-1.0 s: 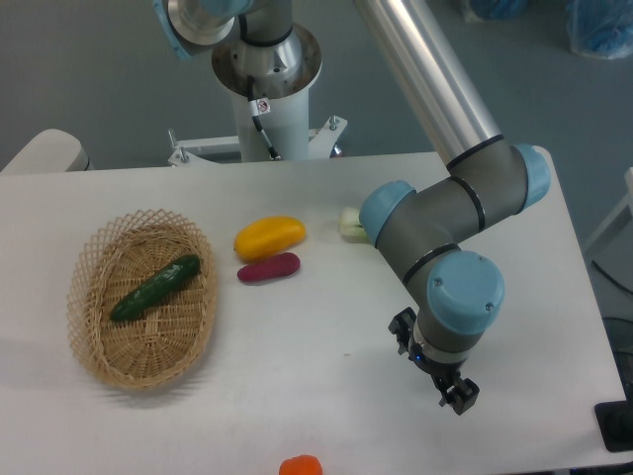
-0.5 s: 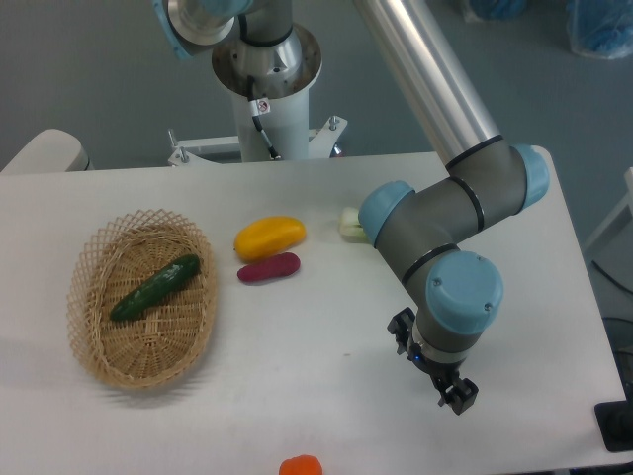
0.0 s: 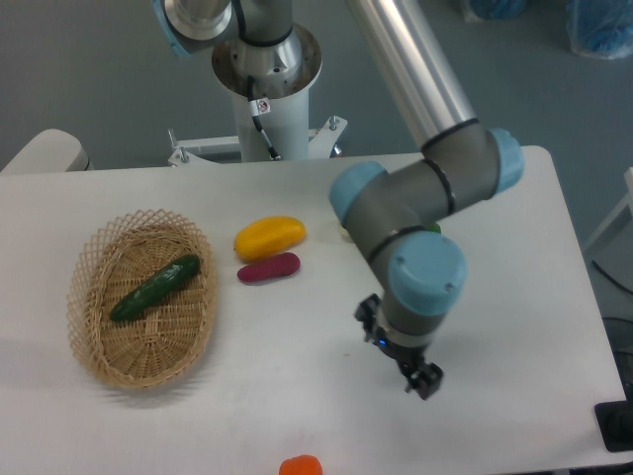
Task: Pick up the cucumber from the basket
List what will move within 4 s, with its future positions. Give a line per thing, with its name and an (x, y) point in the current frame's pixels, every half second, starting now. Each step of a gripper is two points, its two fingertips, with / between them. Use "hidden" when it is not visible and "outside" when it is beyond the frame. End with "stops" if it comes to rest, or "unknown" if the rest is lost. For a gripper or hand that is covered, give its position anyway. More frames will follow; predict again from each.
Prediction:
green cucumber: (155, 287) (155, 287) (155, 287) (155, 287) (155, 287) (147, 285) (181, 309) (261, 346) (345, 366)
gripper: (413, 385)/(376, 339) (312, 347)/(274, 304) (192, 315)/(158, 274) (166, 299)/(130, 266) (161, 295)/(130, 272) (145, 292)/(142, 291) (178, 316)/(174, 314) (262, 348)/(258, 345) (347, 363)/(343, 360)

